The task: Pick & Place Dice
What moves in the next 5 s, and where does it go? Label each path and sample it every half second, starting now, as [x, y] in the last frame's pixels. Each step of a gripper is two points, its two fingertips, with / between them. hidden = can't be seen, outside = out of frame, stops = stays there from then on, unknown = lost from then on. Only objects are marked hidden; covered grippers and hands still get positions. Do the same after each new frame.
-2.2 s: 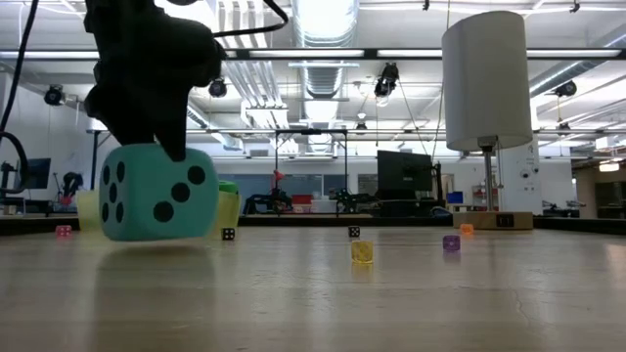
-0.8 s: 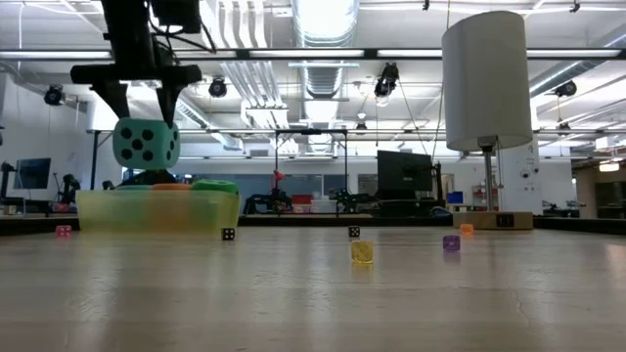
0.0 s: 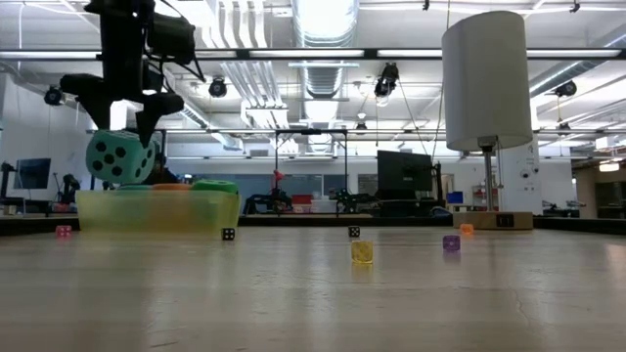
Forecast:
large teal foam die: [120, 157] [114, 166] [117, 168] [118, 168] [119, 168] [118, 169] [116, 170] [113, 173] [110, 177] [107, 180] [103, 187]
robot's left gripper: [109, 139]/[143, 147] [106, 148]/[140, 158] [108, 148]/[142, 157] [109, 148]/[143, 158] [109, 148]/[143, 158] [108, 151]/[142, 160] [106, 151]/[141, 160] [101, 151]/[136, 161] [96, 155]/[132, 165] stops

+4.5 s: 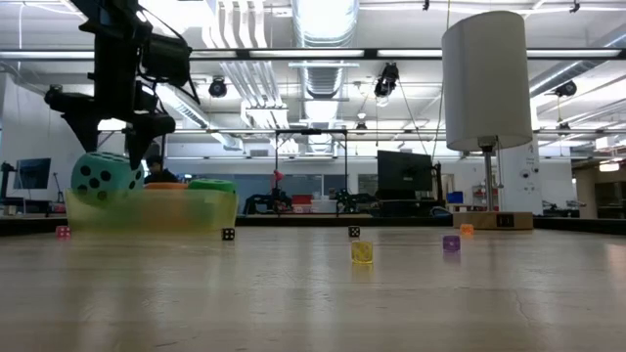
large teal foam die: [107, 180] [103, 187] [102, 189] [102, 189] [102, 190] [105, 193] [108, 198] [108, 198] [107, 198] [102, 203] [100, 205]
robot's left gripper: [94, 157]/[135, 169] [94, 153]/[136, 164] [97, 149]/[139, 158] [109, 153]/[150, 159] [102, 165]/[144, 171] [106, 167]/[148, 172] [106, 171]/[148, 175] [112, 163]/[153, 167] [118, 169]/[158, 173] [117, 180]/[158, 183] [127, 172]/[166, 172]

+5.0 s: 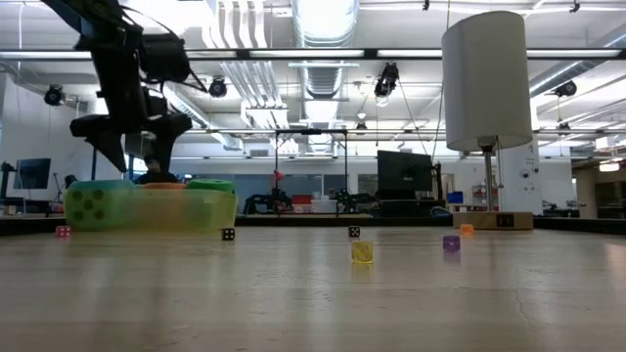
robot's left gripper: [127, 172]/[166, 172] [134, 138]/[169, 131] [149, 108]/[167, 82] [148, 89]/[147, 45] [153, 95]/[147, 49] [149, 36]/outside [161, 17]/outside [164, 14]/outside [165, 11]/outside stops

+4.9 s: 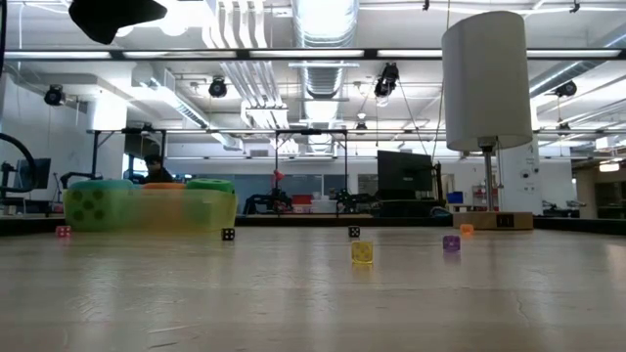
large green foam die: hidden hidden [611, 203] [611, 203] [611, 203] [560, 203] [495, 204] [482, 204] [470, 205] [455, 205] [440, 205]
robot's right gripper: outside outside outside outside outside [607, 189]/[603, 188] [496, 182]/[495, 182] [502, 147]/[501, 147] [538, 71]/[533, 74] [566, 162]/[560, 163] [492, 191]/[489, 190]

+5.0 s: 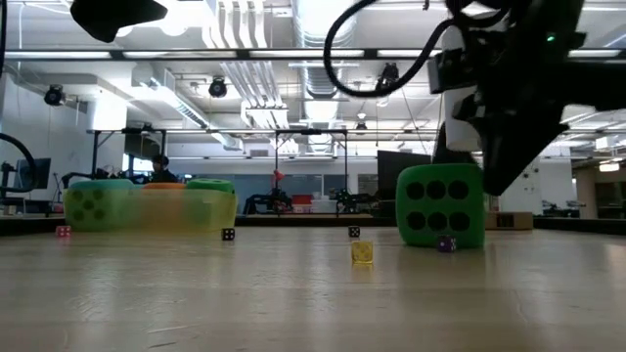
large green foam die: [440, 205] [423, 206] [392, 206] [339, 206] [286, 206] [254, 206] stops
robot's left gripper: [166, 9]/outside [166, 10]/outside [166, 10]/outside [166, 10]/outside [166, 10]/outside [165, 12]/outside [167, 20]/outside [194, 24]/outside [216, 44]/[202, 5] [237, 81]/[234, 64] [259, 99]/[256, 83]
robot's right gripper: [492, 191]/[489, 190] [459, 164]/[457, 163] [449, 176]/[449, 175] [374, 189]/[374, 188] [310, 181]/[311, 180] [325, 159]/[325, 158] [379, 82]/[379, 83] [403, 42]/[401, 44] [416, 3]/[414, 5] outside outside/[412, 0]

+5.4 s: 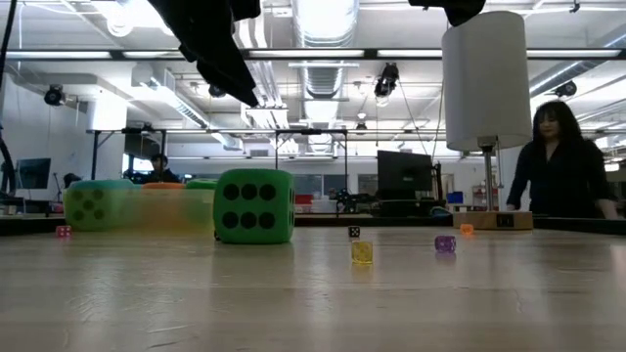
robot's left gripper: [256, 104]/[251, 87] [255, 105]/[249, 91] [255, 105]/[249, 91] [252, 118]/[246, 102] [259, 139]/[249, 127] [266, 162]/[258, 155] [265, 167]/[256, 160] [262, 174]/[252, 167] stops

